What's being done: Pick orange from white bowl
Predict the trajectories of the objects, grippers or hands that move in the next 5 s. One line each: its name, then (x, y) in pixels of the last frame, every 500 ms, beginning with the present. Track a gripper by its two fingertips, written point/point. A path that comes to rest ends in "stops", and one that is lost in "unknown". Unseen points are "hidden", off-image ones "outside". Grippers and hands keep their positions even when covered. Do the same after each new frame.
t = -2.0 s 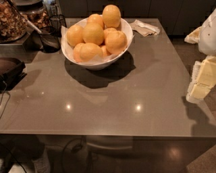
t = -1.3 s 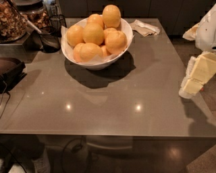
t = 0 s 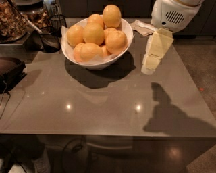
robot gripper: (147, 71)/(153, 21) (132, 64)/(140, 17) (117, 57)/(126, 12) (101, 49)/(112, 8) (84, 42)/(98, 5) (80, 37)/(96, 5) (80, 34)/(100, 7) (81, 34)/(101, 11) (81, 33)/(102, 14) (83, 35)/(102, 17) (83, 36)/(102, 20)

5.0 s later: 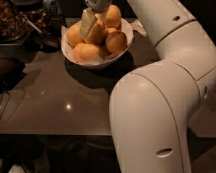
yellowish orange: (93, 34) (93, 34) (94, 34) (94, 34) (94, 34) (95, 34) (95, 34) (92, 31) (90, 28) (86, 24) (88, 21)
robot gripper: (83, 36)/(102, 20) (85, 38)/(103, 23) (86, 40)/(104, 26) (88, 41)/(105, 28) (88, 41)/(103, 28) (89, 41)/(104, 28) (88, 41)/(103, 28) (86, 39)/(100, 25) (84, 37)/(98, 22) (80, 33)/(93, 17) (83, 30)/(93, 13)

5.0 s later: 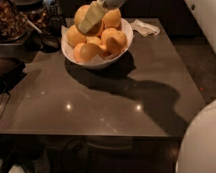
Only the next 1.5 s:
yellowish orange: (88, 21) (87, 22) (89, 27) (91, 33)
robot gripper: (83, 30)/(93, 13) (80, 32)/(92, 14) (81, 39)/(93, 18) (82, 46)/(94, 22)

